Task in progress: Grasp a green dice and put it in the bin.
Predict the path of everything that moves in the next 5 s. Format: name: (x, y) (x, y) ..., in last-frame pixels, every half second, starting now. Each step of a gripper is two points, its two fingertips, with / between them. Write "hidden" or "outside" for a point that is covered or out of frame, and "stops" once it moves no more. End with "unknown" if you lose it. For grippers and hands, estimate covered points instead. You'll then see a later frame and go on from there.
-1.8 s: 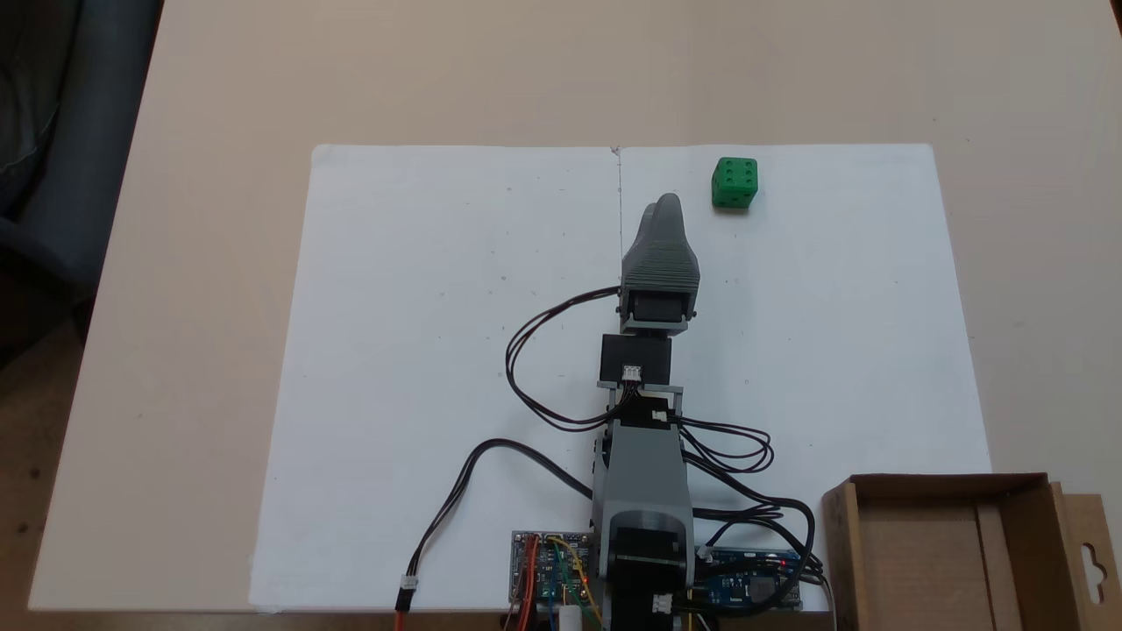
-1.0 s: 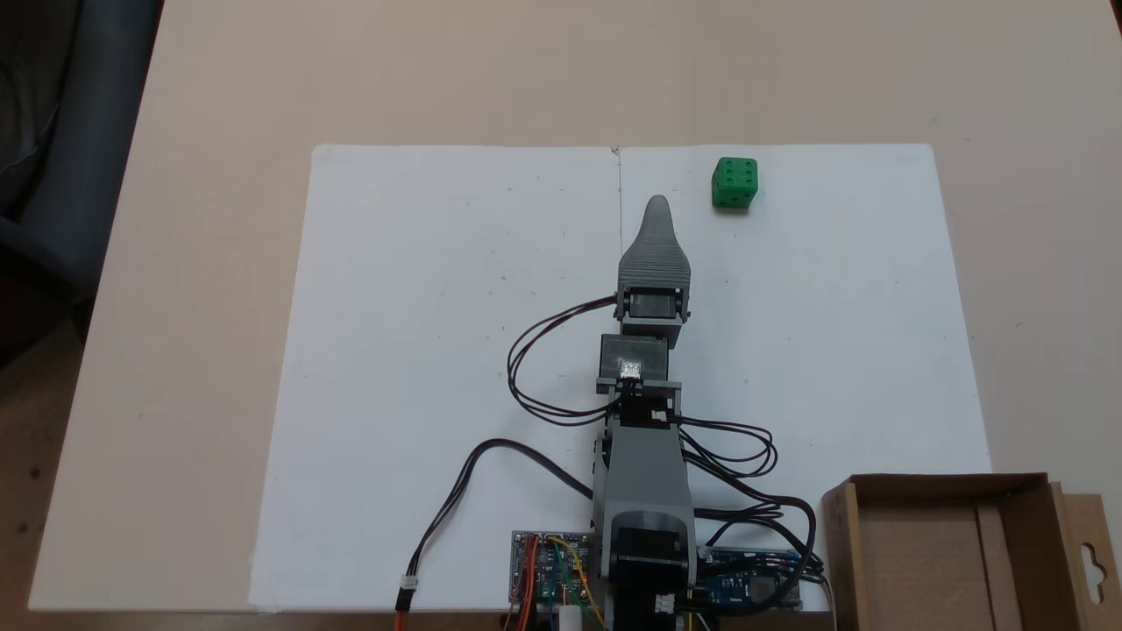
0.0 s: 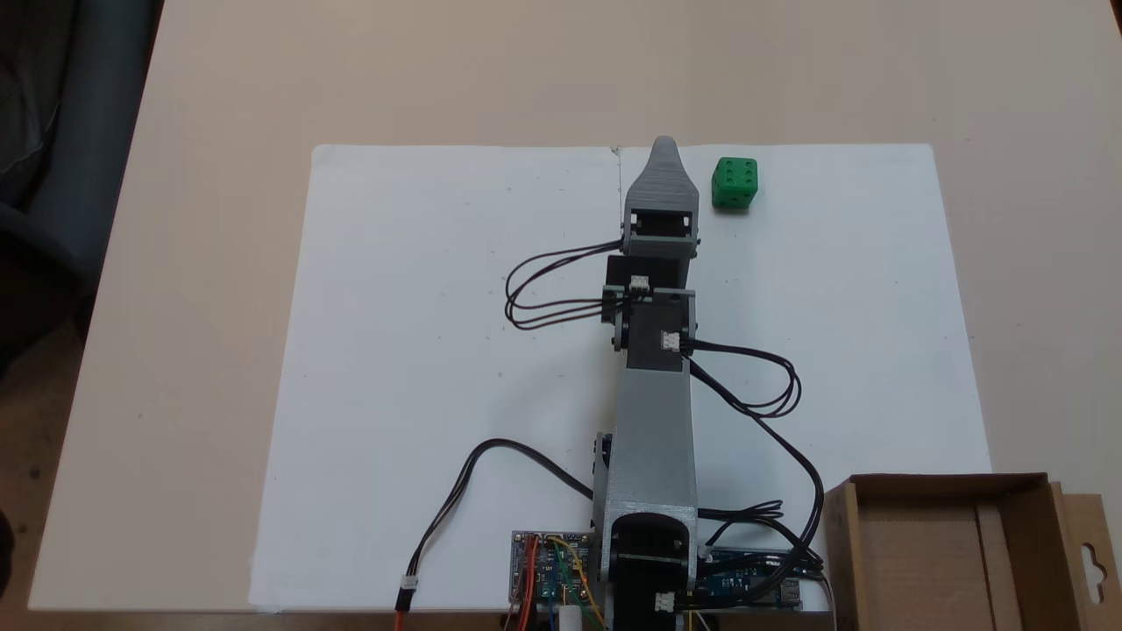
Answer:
grey robot gripper: (664, 140)/(664, 153) (707, 61)/(703, 84) (705, 112)/(699, 140) (727, 118)/(720, 149) (743, 112)/(731, 168) (750, 117)/(732, 181) (751, 123)/(732, 192) (747, 131)/(729, 201) (744, 137)/(726, 206) stops

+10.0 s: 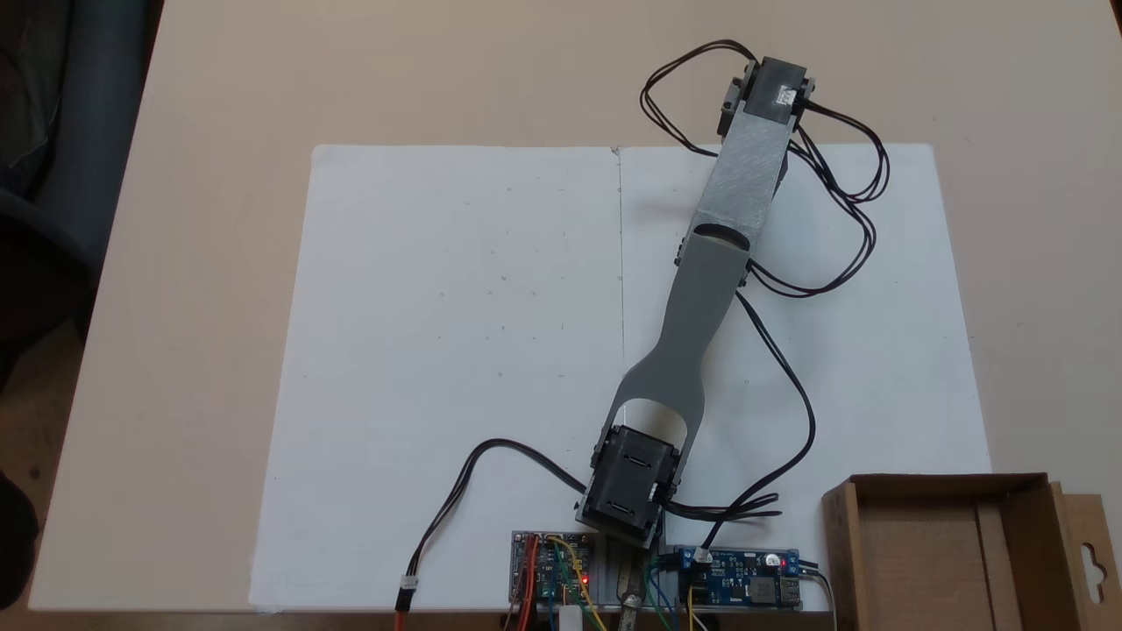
grey robot gripper: (740, 161)/(726, 212) (740, 166)/(728, 210) (740, 170)/(729, 209) (743, 169)/(732, 207) (774, 149)/(759, 189) (852, 216)/(825, 248) (941, 344)/(899, 359) (973, 473)/(927, 475) (973, 522)/(927, 517) (973, 529)/(924, 522) (989, 531)/(917, 522)

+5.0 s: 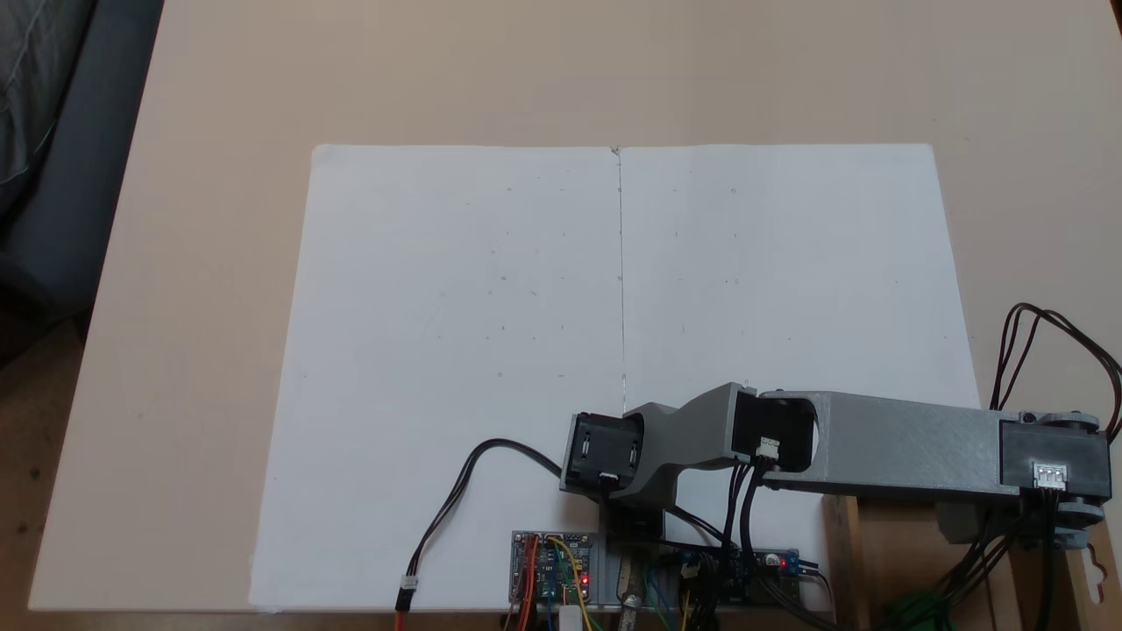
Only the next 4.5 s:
grey robot gripper: (989, 531)/(917, 522) (906, 354)/(857, 356) (824, 177)/(796, 189) (742, 0)/(736, 23) (681, 90)/(676, 104) (665, 169)/(660, 179) (658, 198)/(654, 206) stops

